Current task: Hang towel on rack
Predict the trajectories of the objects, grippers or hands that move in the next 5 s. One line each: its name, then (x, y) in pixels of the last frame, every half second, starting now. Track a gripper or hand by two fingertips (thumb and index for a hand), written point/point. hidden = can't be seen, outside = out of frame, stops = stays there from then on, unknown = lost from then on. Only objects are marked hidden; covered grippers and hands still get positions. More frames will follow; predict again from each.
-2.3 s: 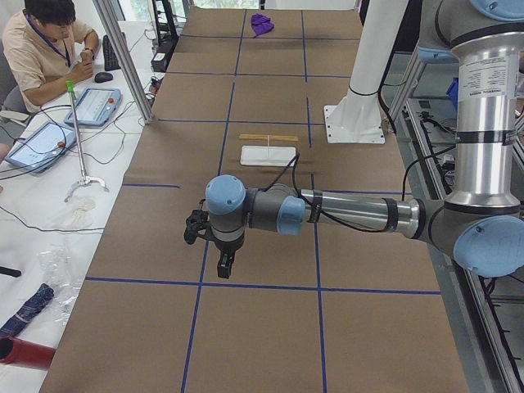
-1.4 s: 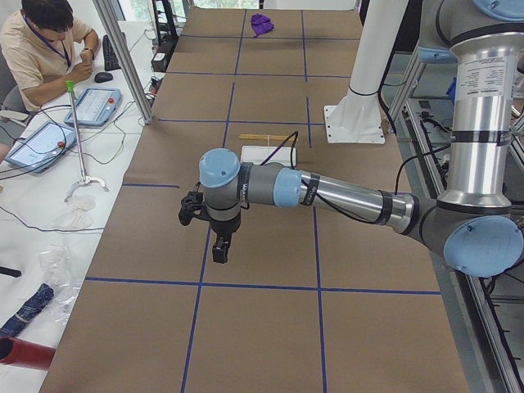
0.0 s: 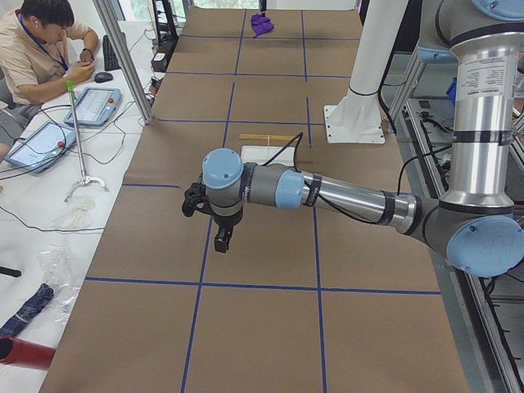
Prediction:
purple towel: (262, 25) (262, 25) (262, 25) (262, 25) (261, 25) (259, 22) (255, 18) (256, 25) (260, 39) (264, 53) (266, 62)
robot's left gripper: (225, 247)/(235, 220) (225, 246)/(234, 219) (224, 246)/(234, 219) (224, 246)/(234, 219) (224, 245)/(234, 218) (224, 245)/(234, 218) (222, 232)/(229, 204) (224, 195)/(227, 168) (224, 155)/(225, 129) (220, 114)/(222, 91) (241, 91)/(235, 70)
robot's right gripper: (266, 18)/(265, 13) (265, 22)/(264, 16) (263, 23)/(262, 17) (265, 24)/(264, 18) (265, 24)/(264, 20) (258, 19)/(258, 18) (252, 7)/(252, 7) outside (255, 8)/(255, 8) (262, 24)/(262, 24) (266, 34)/(266, 34)

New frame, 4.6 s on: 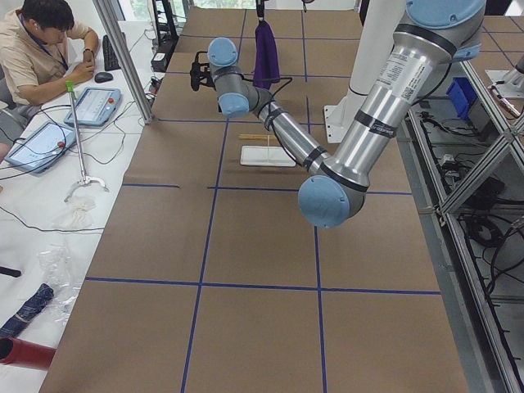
purple towel: (265, 56) (266, 64) (267, 72) (265, 76) (263, 77) (263, 78) (264, 77) (264, 77) (264, 79) (264, 83) (264, 101)
hand on the left: (88, 61)/(93, 63) (88, 61)/(93, 63) (88, 61)/(93, 63) (86, 60)/(91, 62) (85, 60)/(90, 61) (80, 58)/(88, 61) (78, 58)/(87, 61) (77, 57)/(86, 61) (79, 58)/(87, 61) stops
robot's left gripper: (223, 109)/(224, 86) (245, 88)/(237, 67) (255, 76)/(244, 57) (258, 68)/(245, 52) (262, 62)/(251, 49) (262, 59)/(254, 49) (261, 57)/(256, 51) (259, 54)/(258, 54) (259, 54)/(259, 54) (261, 56)/(260, 56) (267, 75)/(267, 75)
robot's right gripper: (263, 27)/(263, 27) (266, 36)/(266, 36) (267, 44)/(267, 44) (267, 48)/(267, 48) (265, 50)/(265, 50) (265, 51)/(265, 51) (265, 51)/(265, 50) (266, 50)/(266, 50) (265, 50)/(264, 49) (266, 38)/(263, 35) (263, 22)/(263, 19)

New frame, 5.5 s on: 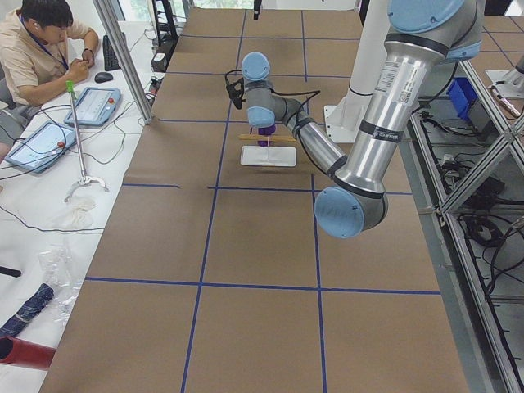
purple towel: (265, 122) hidden hidden hidden hidden hidden hidden hidden hidden (255, 148) (255, 148)
robot's left gripper: (260, 99)/(260, 98) (252, 126)/(251, 125) (250, 139)/(250, 139) (249, 146)/(249, 145) (249, 152)/(249, 151) (249, 156)/(249, 155) (248, 174)/(242, 156) (237, 195)/(236, 172) (216, 234)/(225, 210) (212, 254)/(223, 230) (218, 251)/(229, 225)
robot's right gripper: (258, 20)/(259, 15) (256, 18)/(258, 12) (255, 15)/(257, 10) (255, 15)/(256, 9) (254, 15)/(255, 9) (253, 13)/(255, 8) (252, 12)/(254, 6) (250, 6)/outside (250, 2)/outside outside outside

